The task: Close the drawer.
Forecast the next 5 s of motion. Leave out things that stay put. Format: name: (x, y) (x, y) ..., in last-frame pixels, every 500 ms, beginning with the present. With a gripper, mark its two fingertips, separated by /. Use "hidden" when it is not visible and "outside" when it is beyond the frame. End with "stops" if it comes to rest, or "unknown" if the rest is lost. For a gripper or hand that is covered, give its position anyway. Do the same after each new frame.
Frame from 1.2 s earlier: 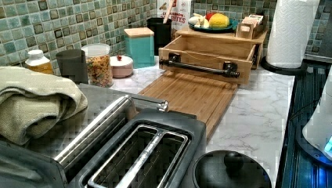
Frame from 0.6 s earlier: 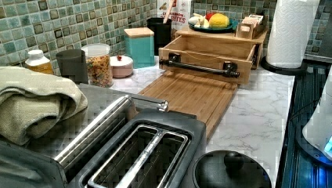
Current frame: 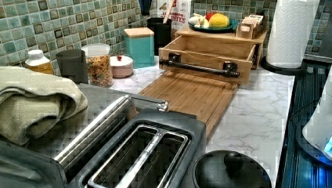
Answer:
wooden drawer with black handle: (209, 59) (209, 59) (209, 59) (209, 59) (209, 59) (209, 58) (212, 55) (216, 51) (219, 47) stops
black robot gripper: (145, 16)/(147, 15) (155, 41)/(157, 39) (161, 58)/(163, 56) (168, 67)/(170, 66) (178, 74)/(180, 72) (186, 75)/(188, 73) (192, 71)/(194, 70) (197, 64)/(199, 62) (201, 56)/(203, 54) stops

